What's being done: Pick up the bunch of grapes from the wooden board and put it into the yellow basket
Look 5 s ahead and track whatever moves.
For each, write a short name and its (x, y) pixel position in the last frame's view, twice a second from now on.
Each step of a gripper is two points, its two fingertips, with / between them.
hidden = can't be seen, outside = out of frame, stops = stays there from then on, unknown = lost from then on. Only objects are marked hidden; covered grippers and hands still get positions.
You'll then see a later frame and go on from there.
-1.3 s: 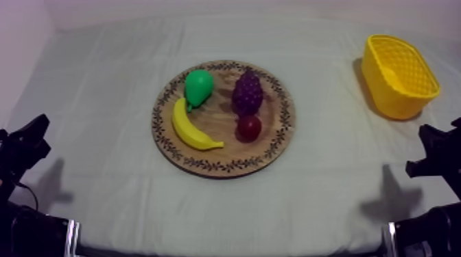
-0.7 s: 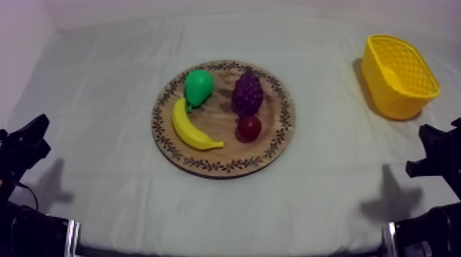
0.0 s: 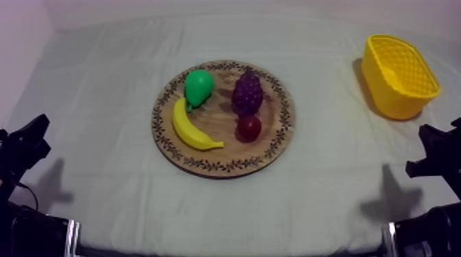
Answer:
robot's right gripper: (427, 135)/(427, 135) (426, 135)/(426, 135) (425, 116)/(426, 116) (415, 73)/(415, 72) (375, 37)/(376, 37) (321, 14)/(321, 14) (281, 17)/(282, 17) (256, 20)/(256, 20) (238, 39)/(267, 29) (233, 55)/(282, 39) (235, 87)/(278, 71)

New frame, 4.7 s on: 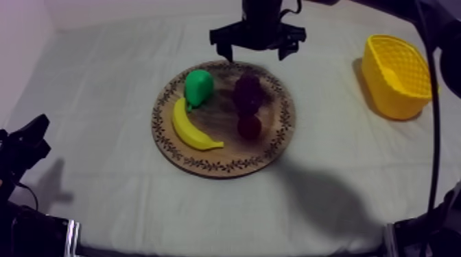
purple grape bunch: (247, 94) (247, 94) (251, 95) (277, 52) (322, 43) (373, 43) (424, 43) (413, 55) (402, 66) (391, 78) (391, 78)
robot's right gripper: (235, 67)/(282, 51) (235, 99)/(276, 83) (241, 101)/(268, 90) (258, 62)/(288, 52) (331, 4)/outside (395, 13)/(423, 11) (413, 48)/(438, 48) (401, 66)/(429, 66) (402, 53)/(438, 54) (424, 51)/(454, 51) (429, 99)/(451, 95)

